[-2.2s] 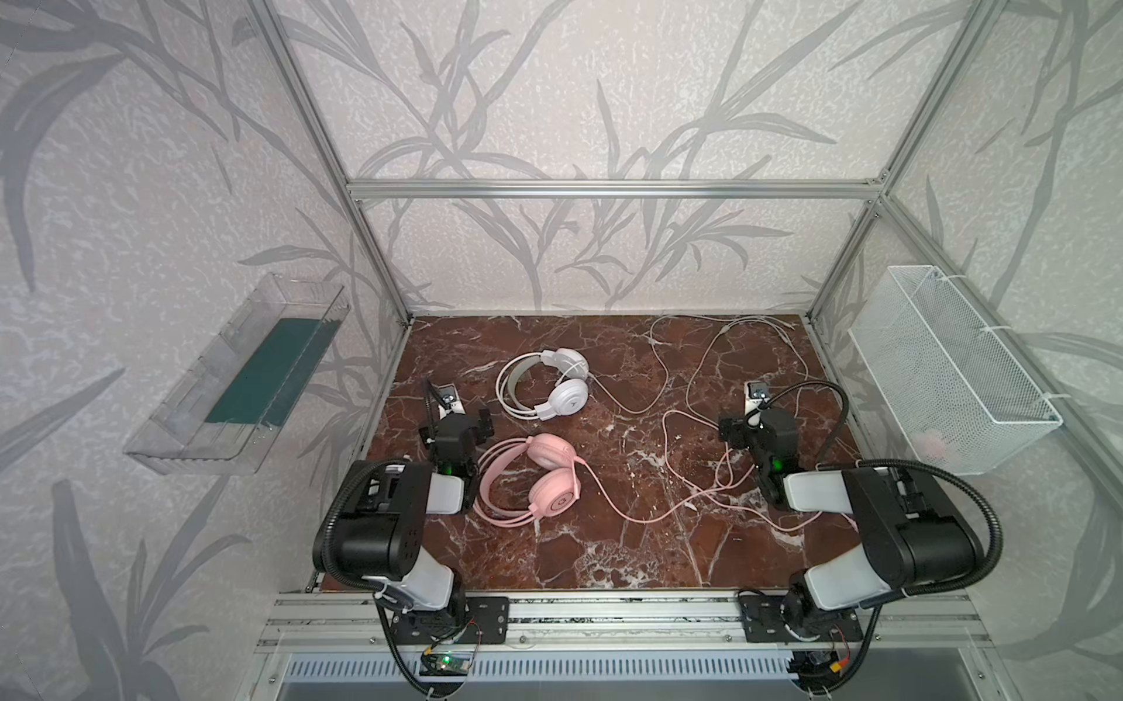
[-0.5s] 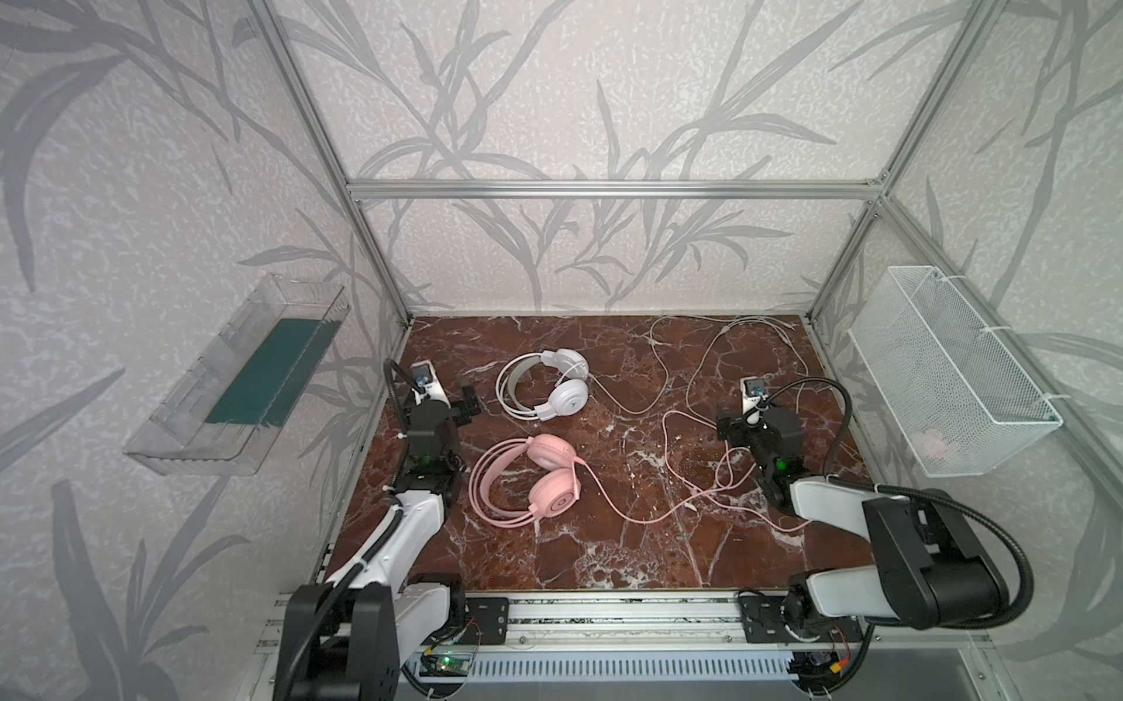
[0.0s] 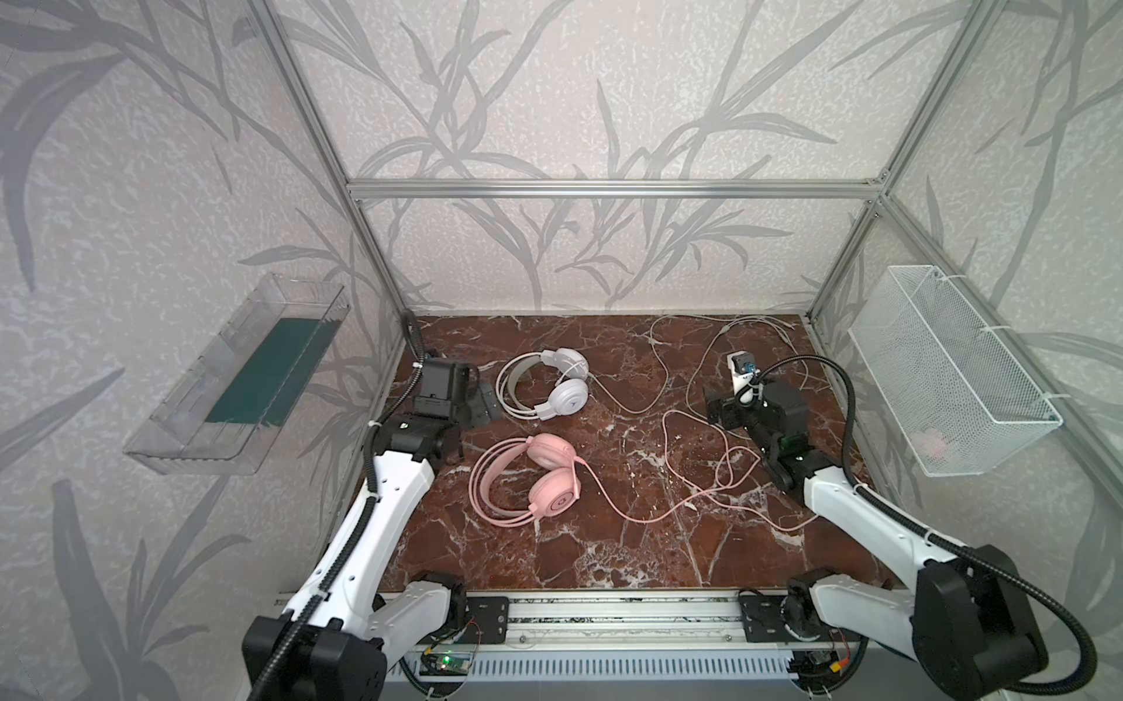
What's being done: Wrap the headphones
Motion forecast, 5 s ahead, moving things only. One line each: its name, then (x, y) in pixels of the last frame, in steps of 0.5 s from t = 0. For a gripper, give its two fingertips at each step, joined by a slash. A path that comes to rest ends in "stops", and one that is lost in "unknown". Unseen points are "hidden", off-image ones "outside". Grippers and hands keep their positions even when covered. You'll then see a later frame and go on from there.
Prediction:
pink headphones: (532, 480) (532, 480) (534, 479) (536, 477) (539, 475) (540, 473) (547, 466) (556, 450) (565, 425) (565, 404) (567, 395)
robot's left gripper: (443, 411)/(488, 393) (473, 486)/(516, 466) (472, 517)/(514, 495) (481, 513)/(511, 498) (478, 500)/(507, 488) (474, 483)/(505, 477) (489, 475)/(496, 473) (500, 462)/(501, 461) (514, 436)/(514, 436) (512, 417)/(513, 417) (515, 406)/(515, 406)
robot's right gripper: (704, 388)/(748, 374) (689, 399)/(731, 382) (686, 402)/(728, 384) (685, 403)/(726, 385) (685, 406)/(725, 388) (684, 406)/(724, 388) (679, 409)/(720, 390) (672, 422)/(709, 399) (648, 436)/(675, 410) (633, 471)/(656, 438) (635, 467)/(662, 439)

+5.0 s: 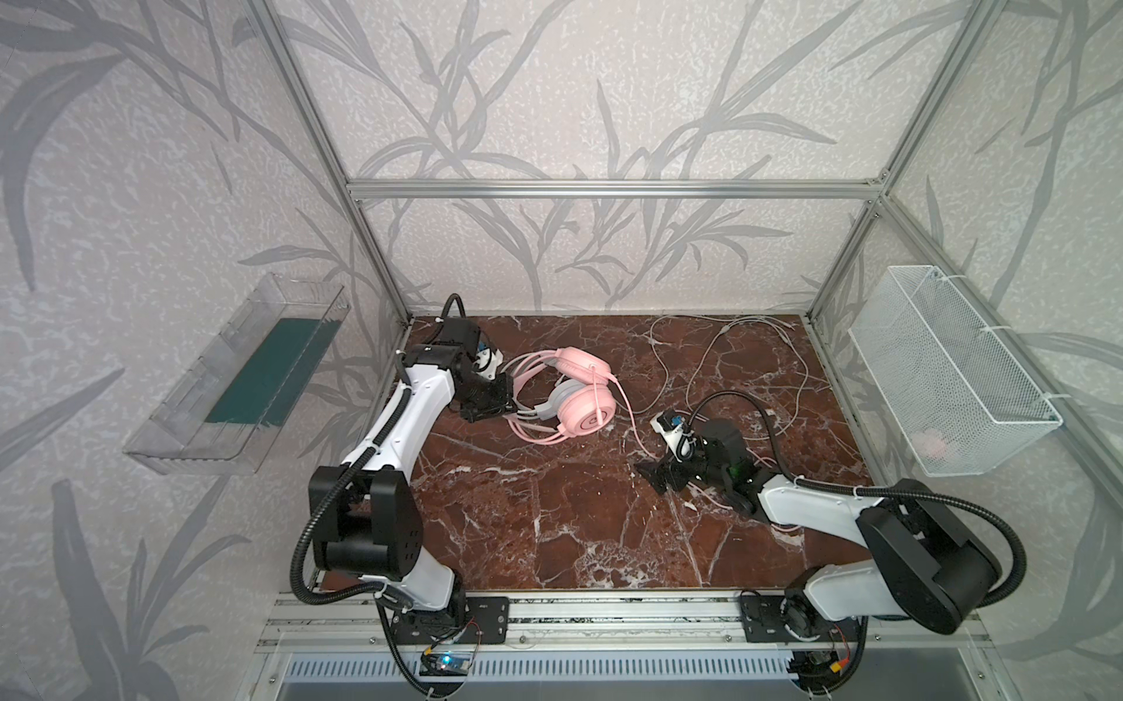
pink headphones: (567, 394) (558, 385) (550, 377) (545, 370) (544, 368) (544, 369) (544, 369) (543, 364) (542, 358) (544, 352) (561, 363)
robot's left gripper: (515, 406)/(515, 406) (508, 404)/(508, 404) (500, 399)/(500, 399) (496, 394)/(496, 394) (496, 392)/(496, 392) (496, 393)/(496, 393) (496, 395)/(496, 394) (496, 395)/(496, 395) (498, 389)/(498, 388) (500, 380)/(500, 380) (511, 383)/(511, 383)
robot's right gripper: (635, 466)/(662, 439) (637, 464)/(660, 444) (642, 469)/(662, 454) (649, 479)/(664, 469) (653, 474)/(655, 472) (656, 460)/(670, 449) (647, 472)/(664, 459) (642, 468)/(646, 465) (632, 479)/(633, 477) (613, 494)/(613, 491) (599, 494)/(599, 491)

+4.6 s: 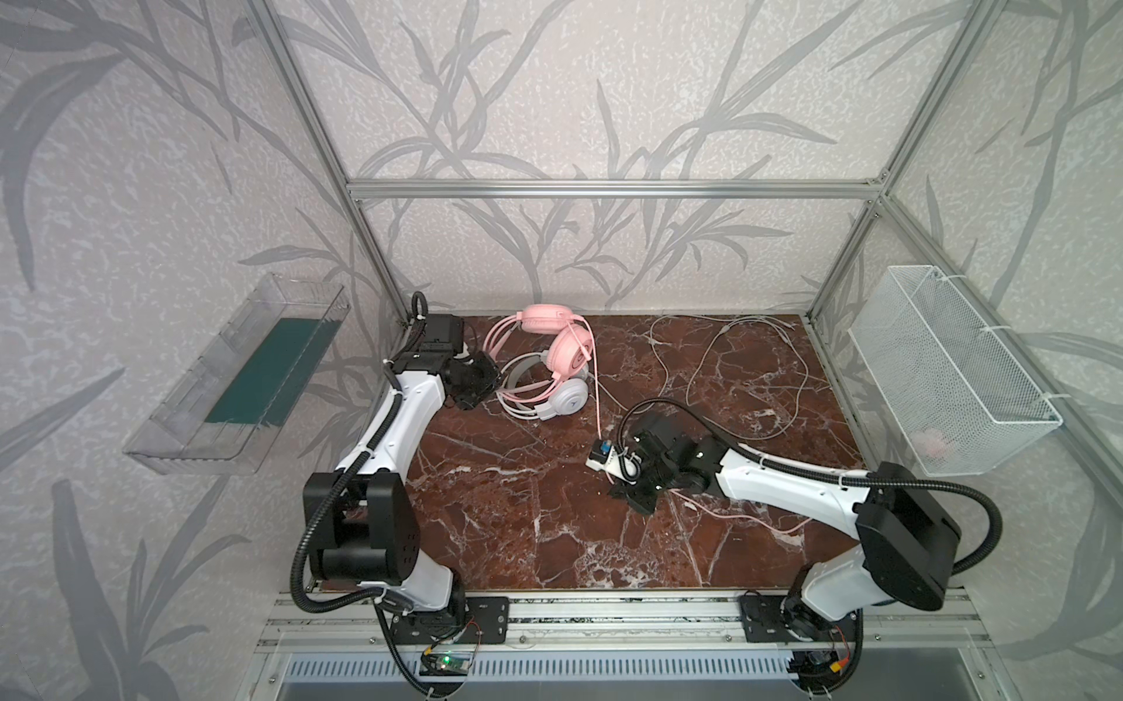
pink headphones: (544, 352) (563, 365) (571, 376) (576, 385) (580, 394) (584, 403) (590, 415) (594, 424) (596, 427) (596, 421) (593, 414)
robot's left gripper: (499, 380)/(499, 380) (512, 384)/(512, 384) (516, 389)/(516, 389) (522, 391)/(523, 391) (528, 396)/(528, 396) (534, 400)/(535, 400) (540, 404)/(540, 404) stops
robot's right gripper: (610, 497)/(610, 494) (598, 494)/(599, 491) (601, 473)/(601, 470) (606, 445)/(605, 442) (607, 417)/(606, 415) (600, 401)/(599, 398) (599, 391)/(599, 389) (595, 384)/(594, 379) (602, 387)/(603, 364) (643, 361)/(661, 344) (648, 426)/(670, 419)

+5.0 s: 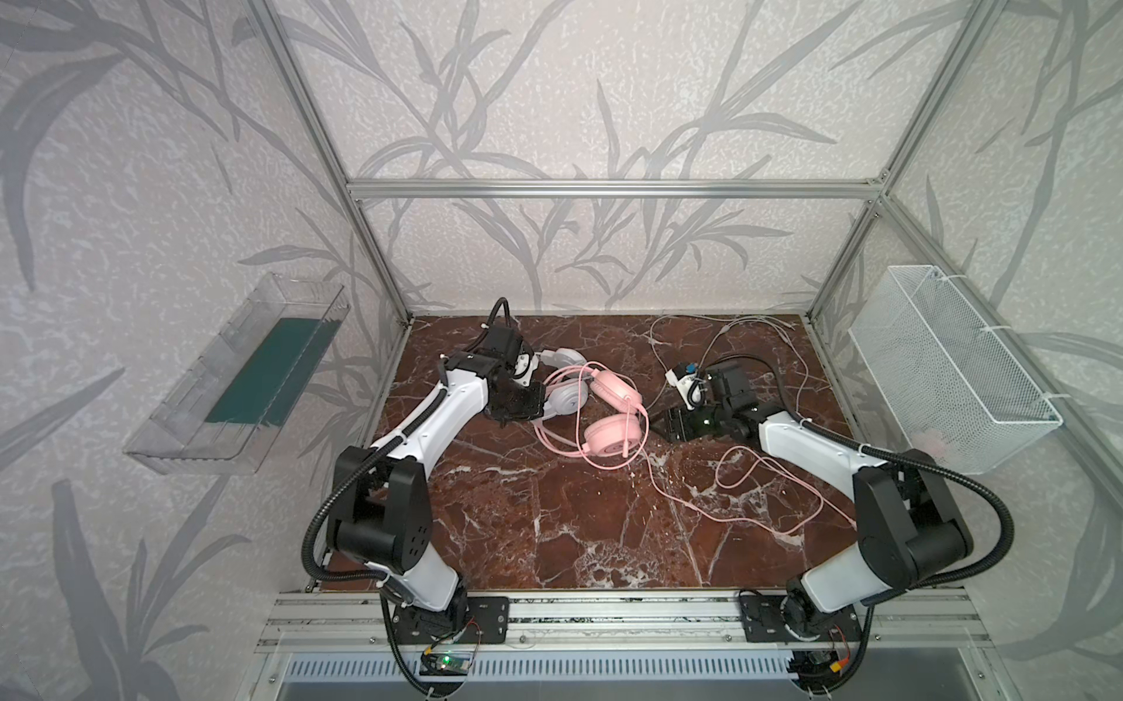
pink headphones: (593, 414) (595, 398) (591, 383) (585, 373) (575, 367) (565, 362) (574, 375) (584, 399) (593, 418) (601, 430) (606, 434)
robot's left gripper: (543, 412)/(543, 412) (545, 403)/(545, 402) (544, 396)/(544, 396) (537, 382)/(537, 382) (528, 380)/(529, 380) (513, 381)/(513, 381) (517, 391)/(517, 391) (535, 392)/(535, 392) (545, 405)/(546, 405) (550, 409)/(550, 409) (557, 411)/(558, 412)
robot's right gripper: (648, 426)/(670, 419) (635, 445)/(654, 442) (624, 454)/(637, 451) (626, 470)/(633, 468) (630, 485)/(631, 485) (627, 517)/(629, 515) (617, 488)/(618, 485) (629, 451)/(628, 448) (625, 409)/(625, 406) (625, 383)/(625, 380) (627, 368)/(627, 365)

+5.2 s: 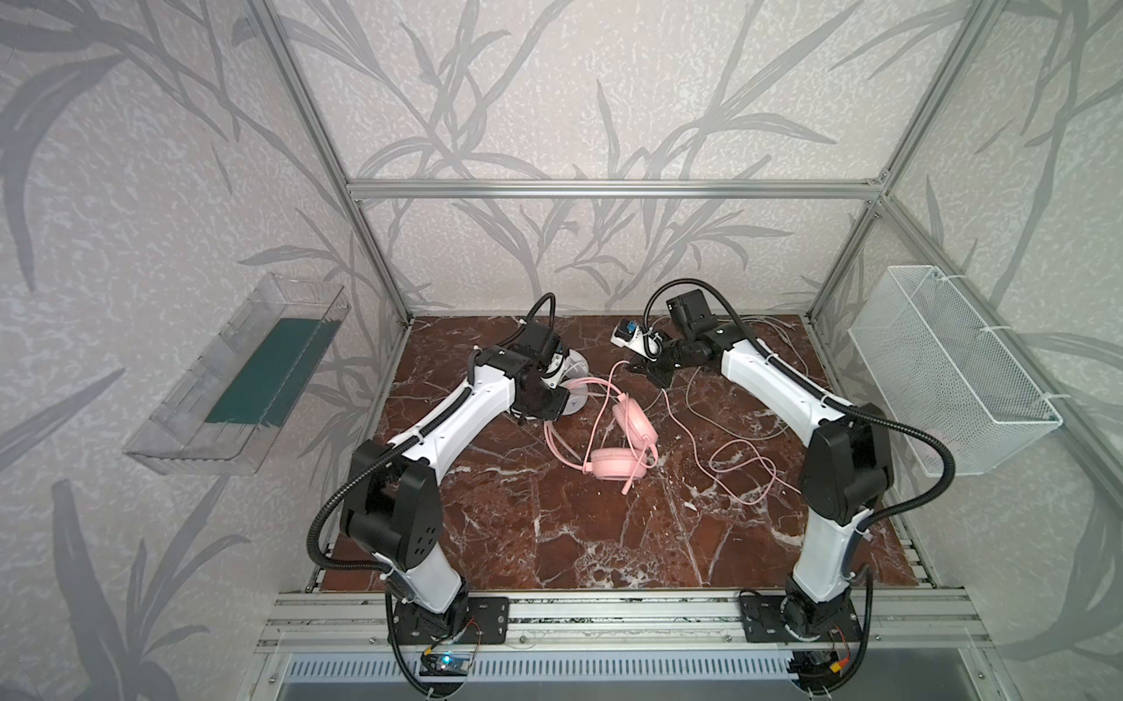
pink headphones: (607, 435) (611, 430) (609, 419) (607, 403) (591, 377) (586, 366) (578, 361) (574, 361) (584, 372) (593, 384) (597, 399)
robot's left gripper: (558, 411)/(558, 411) (563, 409)/(563, 409) (560, 404)/(560, 404) (553, 395)/(554, 395) (540, 382)/(541, 382) (534, 375)/(534, 375) (526, 375)/(527, 375) (514, 376)/(514, 376) (518, 383)/(518, 383) (539, 381)/(540, 381) (547, 387)/(547, 387)
robot's right gripper: (628, 368)/(629, 366) (626, 379)/(627, 378) (630, 414)/(636, 410) (640, 444)/(649, 441) (649, 463)/(657, 461) (653, 482)/(661, 480) (651, 493)/(653, 492) (622, 499)/(623, 497) (611, 488)/(612, 486) (623, 463)/(623, 461) (629, 432)/(628, 429)

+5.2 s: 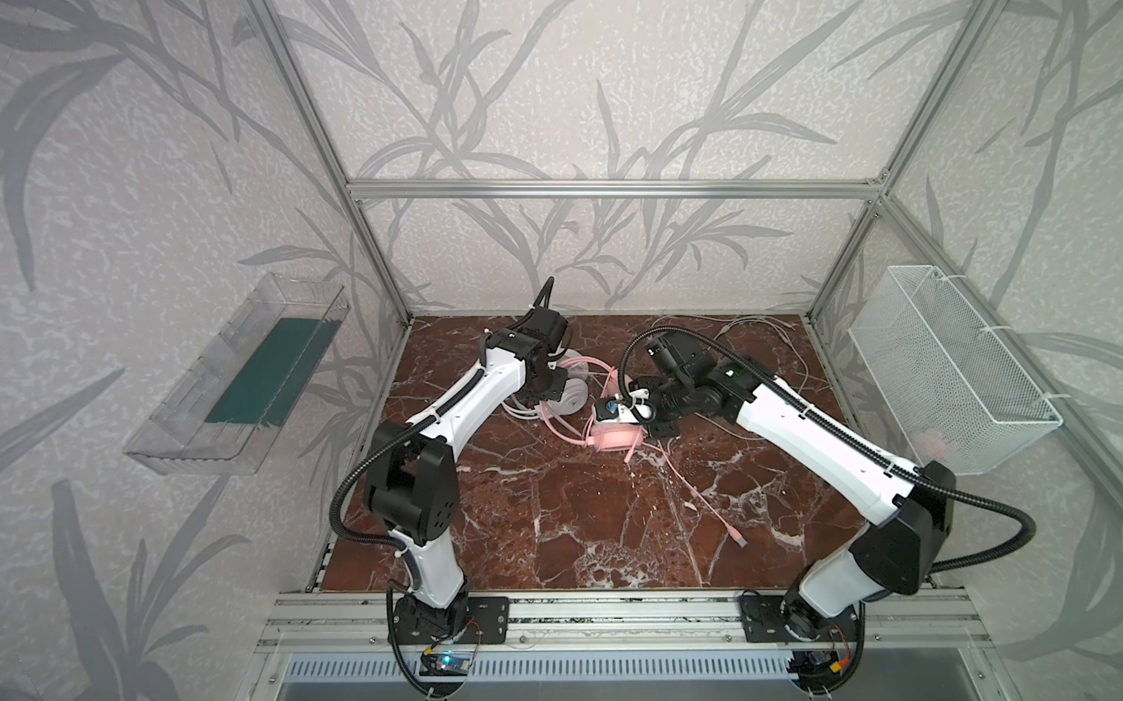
pink headphones: (598, 407) (604, 415) (609, 422) (612, 427) (615, 428) (617, 418) (615, 398) (612, 378) (604, 365) (601, 359) (598, 358)
robot's left gripper: (550, 391)/(551, 391) (560, 396)/(560, 396) (563, 401)/(564, 401) (567, 404)/(567, 404) (569, 408)/(569, 408) (568, 402)/(569, 402) (563, 378)/(563, 378) (559, 370)/(560, 370) (553, 364)/(554, 364) stops
robot's right gripper: (623, 421)/(623, 419) (623, 393)/(622, 390) (622, 385)/(622, 380) (628, 379)/(629, 373) (624, 381)/(629, 374) (622, 404)/(628, 400) (620, 408)/(624, 406) (617, 422)/(623, 421) (629, 450)/(639, 447) (631, 471)/(642, 467) (640, 450)/(655, 442)

